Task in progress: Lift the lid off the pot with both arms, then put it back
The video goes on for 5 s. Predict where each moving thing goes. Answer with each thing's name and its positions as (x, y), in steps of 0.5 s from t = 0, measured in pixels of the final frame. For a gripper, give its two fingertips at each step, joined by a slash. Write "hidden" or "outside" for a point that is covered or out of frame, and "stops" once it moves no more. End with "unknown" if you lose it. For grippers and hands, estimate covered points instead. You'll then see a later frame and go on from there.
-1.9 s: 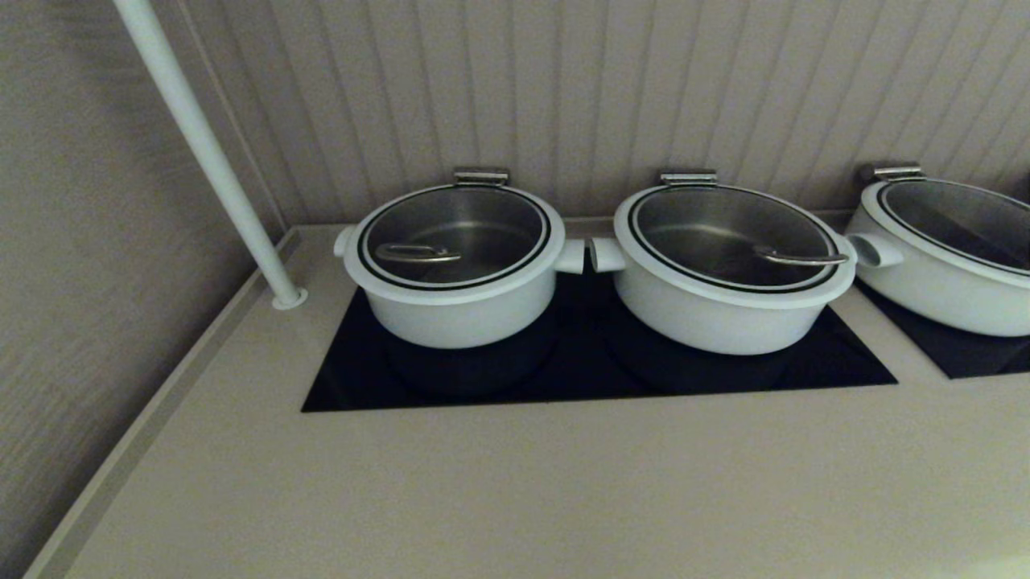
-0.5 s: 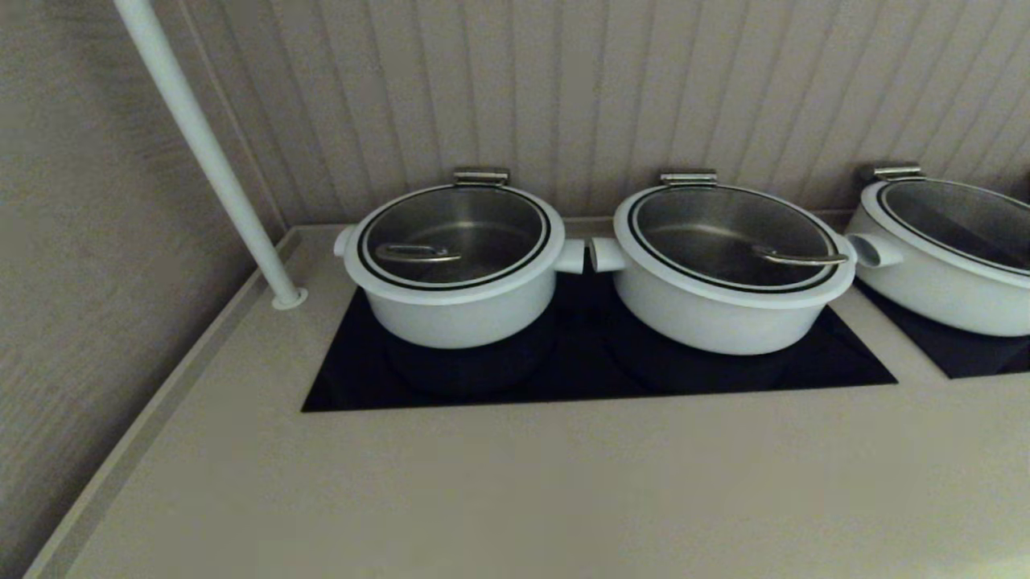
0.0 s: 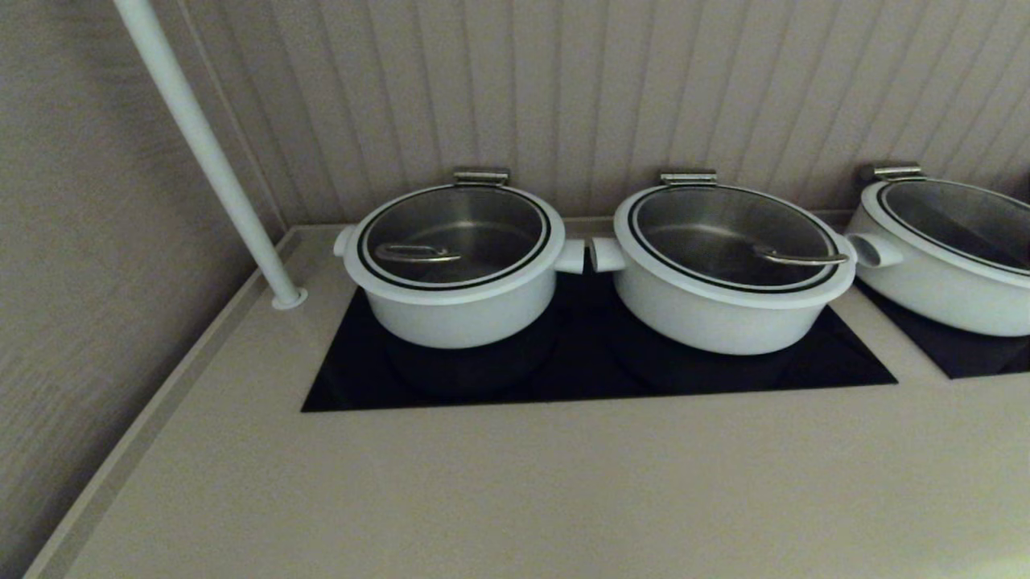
robot's left gripper: outside (150, 404)/(151, 409) (267, 456)/(267, 461) (399, 373)/(401, 376) (439, 342)/(441, 344) (448, 327)/(450, 329) (449, 312)/(452, 314) (456, 298)/(458, 299) (453, 285)/(455, 286) (434, 258)/(436, 259) (425, 244)/(427, 245)

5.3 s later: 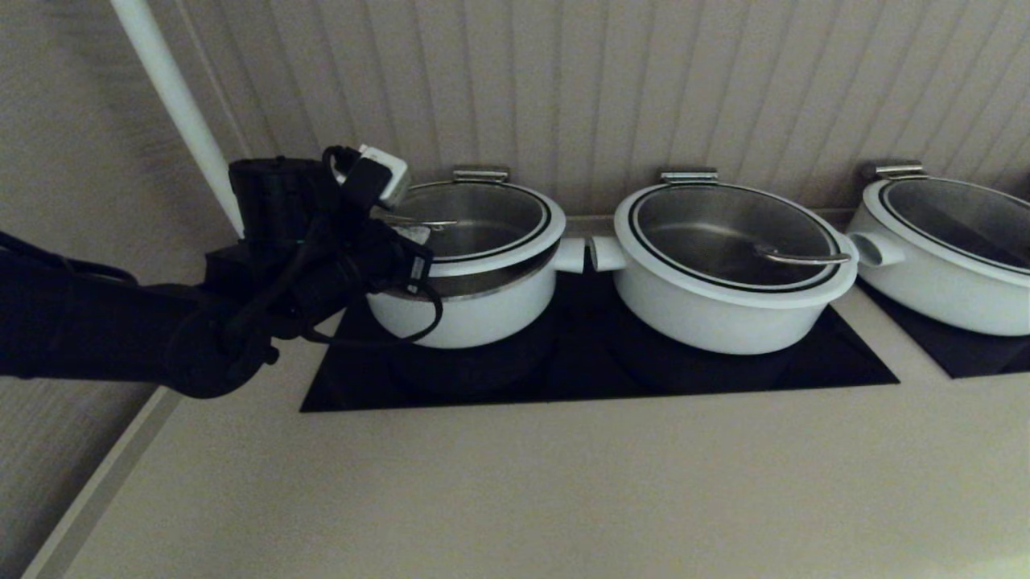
robot's left gripper: (426, 227)/(428, 228) (427, 208)/(430, 209) (431, 196)/(434, 197) stops
robot's right gripper: outside outside outside outside outside (931, 371)/(934, 369) (793, 341)/(794, 339) (671, 308)/(672, 306) (594, 304)/(596, 301) (573, 308)/(574, 305) (557, 280)/(558, 278)

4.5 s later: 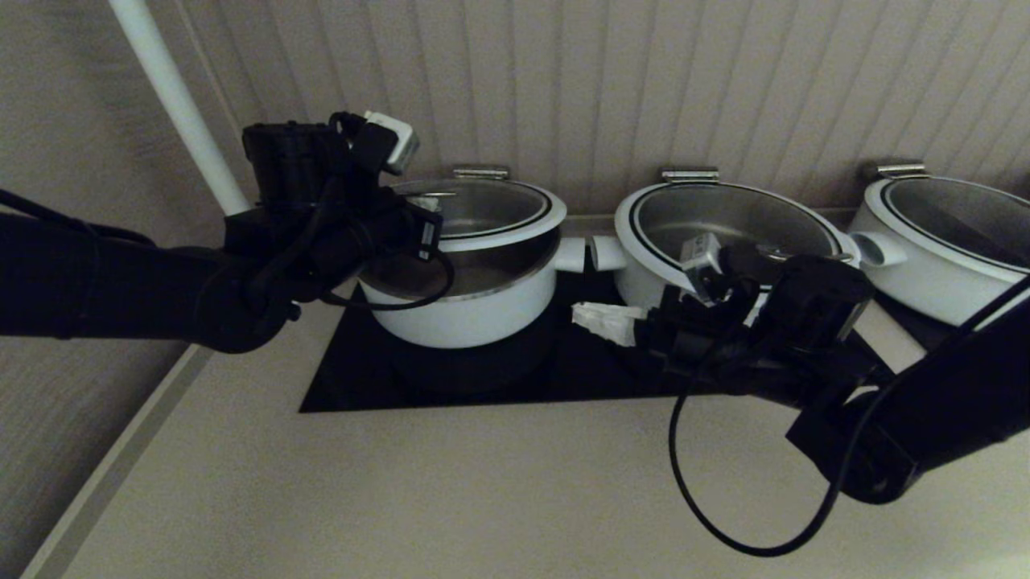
robot's left gripper: (432, 197)/(435, 198) (428, 198)/(430, 199) (427, 198)/(429, 199) (426, 195)/(428, 196) (425, 194)/(427, 195) (425, 193)/(427, 194) (425, 193)/(427, 193) (423, 189)/(426, 190) (419, 192)/(422, 193) (415, 199)/(417, 200) (402, 191)/(404, 192)
robot's right gripper: (571, 306)/(572, 304) (556, 279)/(557, 277) (549, 268)/(550, 267) (540, 254)/(542, 253) (531, 241)/(533, 240) (514, 246)/(516, 245) (510, 240)/(512, 238) (508, 234)/(510, 233) (505, 221)/(507, 220) stops

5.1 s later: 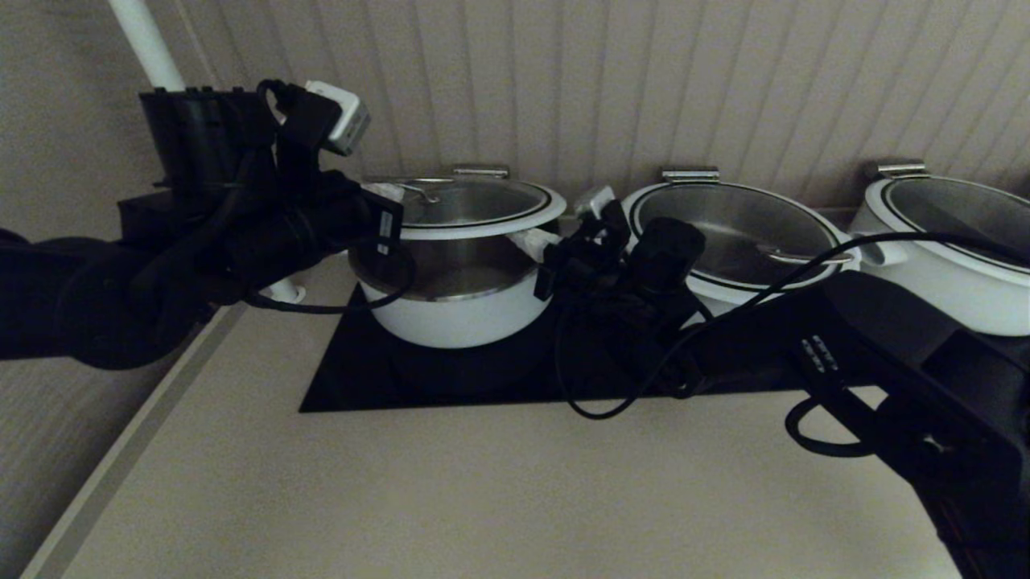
glass pot lid with white rim and metal handle: (449, 206) (449, 205) (449, 204) (449, 202) (449, 198) (449, 195) (449, 191) stops
robot's left gripper: (400, 188)/(402, 189) (382, 177)/(385, 178) (362, 205)/(364, 206) (356, 243)/(358, 244) (362, 265)/(365, 266) (371, 275)/(373, 276) (382, 253)/(384, 254) (390, 234)/(392, 235) (395, 225)/(398, 226) (395, 211)/(398, 212) (397, 211)/(400, 212)
robot's right gripper: (506, 221)/(508, 219) (508, 219)/(509, 217) (513, 217)/(515, 215) (520, 213)/(522, 212) (522, 206)/(524, 204) (522, 205)/(524, 203) (522, 198)/(524, 197) (522, 197)/(524, 195) (523, 193)/(525, 192) stops

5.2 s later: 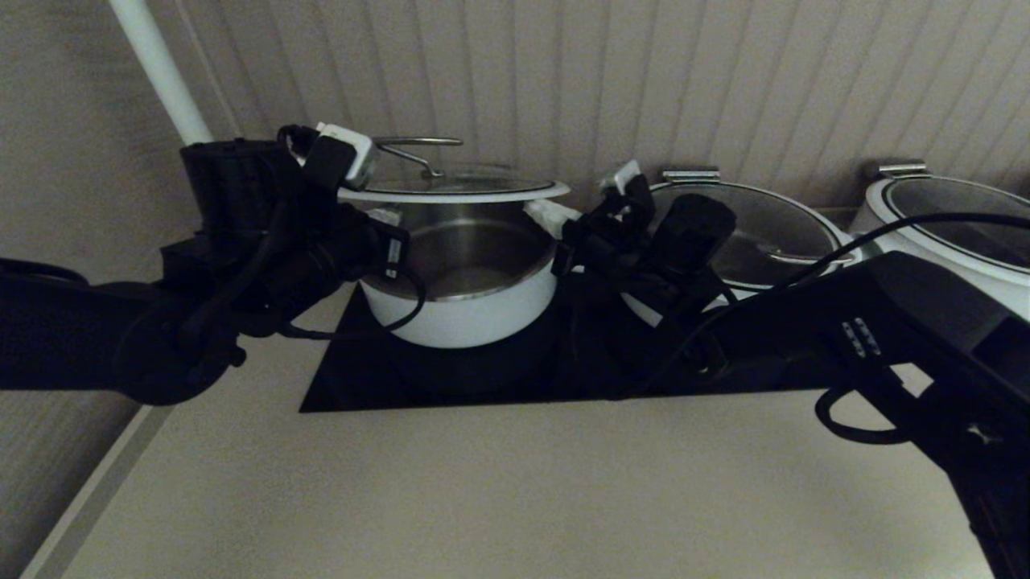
robot's right gripper: (526, 193)/(528, 191) (530, 198)/(532, 196) (537, 213)/(539, 212) (548, 228)/(550, 227) (572, 245)/(574, 243) (653, 278)/(656, 277) (765, 317)/(767, 316) (873, 407)/(877, 407) (907, 427)/(911, 426) (910, 485)/(913, 484) outside

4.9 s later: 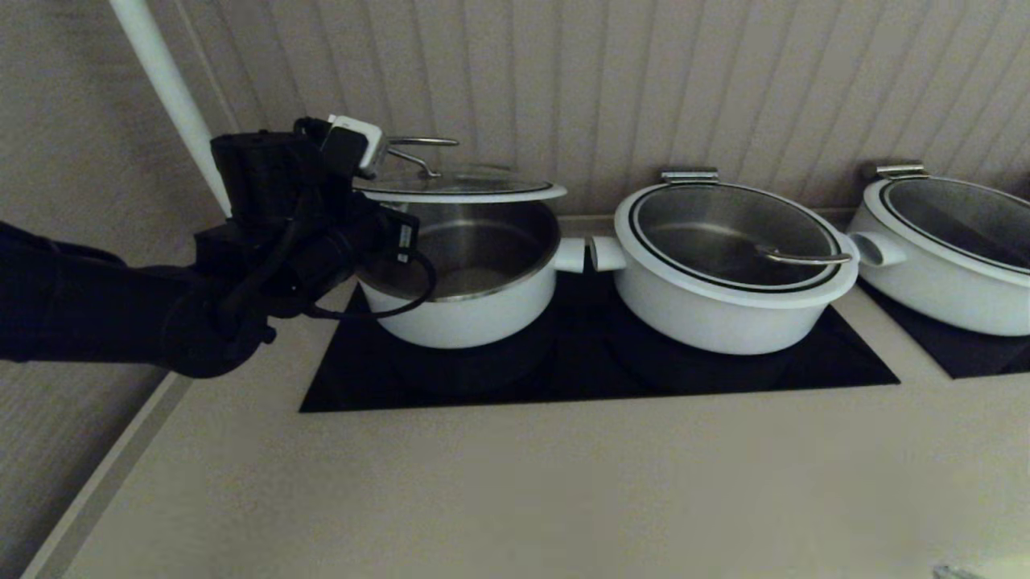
glass pot lid with white rim and metal handle: (449, 183) (449, 183) (449, 181) (449, 180) (449, 177) (449, 171) (449, 163) (449, 150) (450, 133) (452, 121) (453, 113)
robot's left gripper: (403, 199)/(405, 200) (402, 198)/(405, 199) (402, 193)/(405, 193) (403, 190)/(405, 191) (404, 186)/(407, 187) (404, 184)/(406, 184) (401, 156)/(404, 156) (402, 139)/(405, 140) (404, 103)/(407, 104) (402, 69)/(405, 70) (405, 64)/(408, 64)
robot's right gripper: (935, 568)/(939, 566) outside outside outside outside outside outside stops

